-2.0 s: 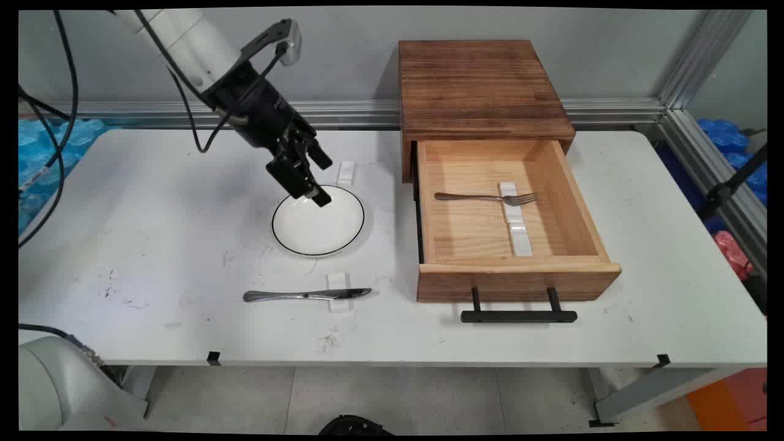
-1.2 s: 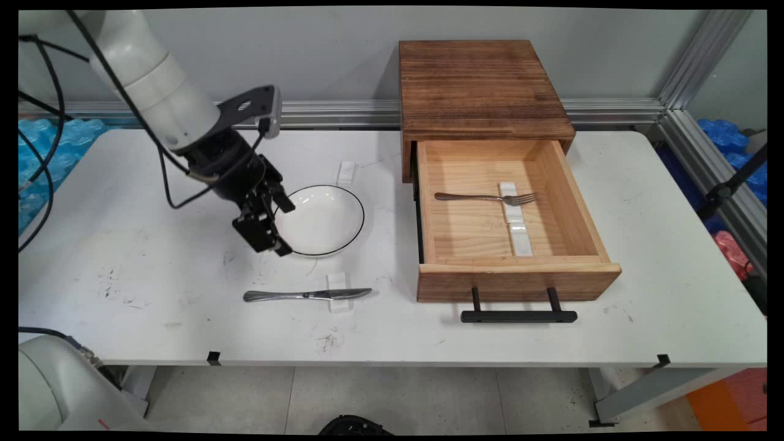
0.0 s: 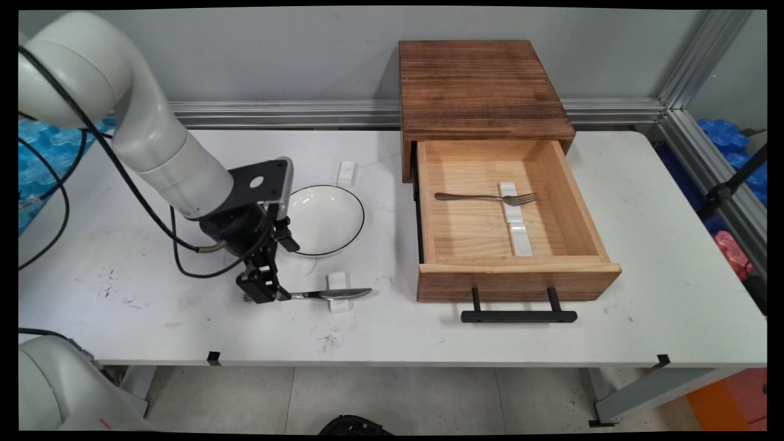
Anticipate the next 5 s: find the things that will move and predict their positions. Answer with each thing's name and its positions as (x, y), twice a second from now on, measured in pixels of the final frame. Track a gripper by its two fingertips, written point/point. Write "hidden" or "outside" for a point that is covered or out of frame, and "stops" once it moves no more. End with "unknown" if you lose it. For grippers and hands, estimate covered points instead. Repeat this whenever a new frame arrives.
silver table knife: (307, 294) (307, 294) (307, 294) (307, 294) (307, 294) (307, 294) (306, 294) (305, 293) (303, 288) (299, 269) (299, 242)
robot gripper: (287, 298)/(295, 249) (294, 304)/(303, 255) (299, 307)/(308, 259) (301, 309)/(309, 261) (302, 310)/(309, 263) (304, 310)/(309, 271) (304, 305)/(307, 278) (304, 300)/(306, 285) (302, 291)/(304, 285) (297, 272)/(299, 266) (296, 246)/(298, 240)

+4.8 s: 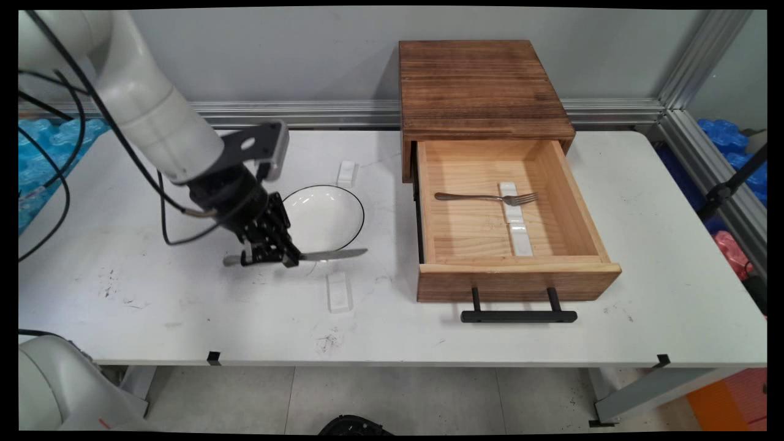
silver table knife: (296, 257) (302, 220) (318, 184) (376, 160) (435, 152) (477, 156) (496, 166) (508, 180) (517, 194) (518, 206) (514, 217)
robot gripper: (294, 261)/(296, 255) (300, 224)/(301, 217) (314, 189)/(316, 182) (372, 166)/(372, 158) (432, 158)/(431, 150) (473, 164)/(470, 155) (493, 173)/(491, 165) (509, 186)/(506, 178) (515, 200)/(513, 192) (517, 212)/(514, 204) (513, 224)/(511, 216)

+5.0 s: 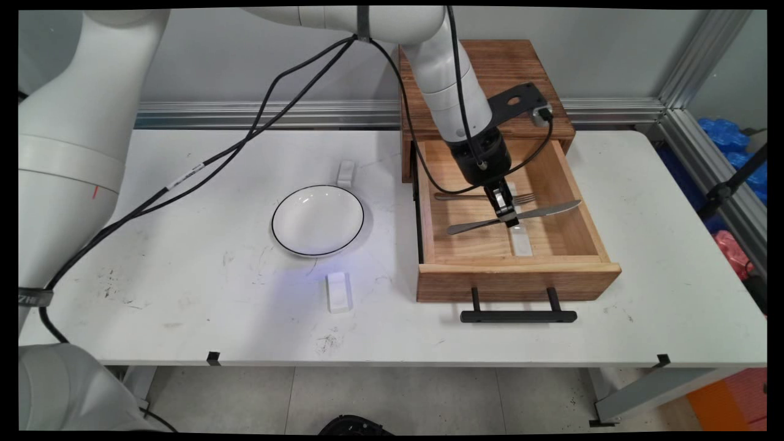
silver table knife: (514, 217) (509, 226) (506, 229) (503, 231) (501, 232) (501, 234) (502, 234) (503, 234) (506, 235) stops
robot gripper: (513, 224)/(511, 216) (508, 232)/(505, 224) (502, 237)/(500, 228) (499, 239)/(497, 230) (498, 240)/(495, 231) (497, 241)/(495, 232) (498, 241)/(496, 233) (501, 241)/(498, 233) stops

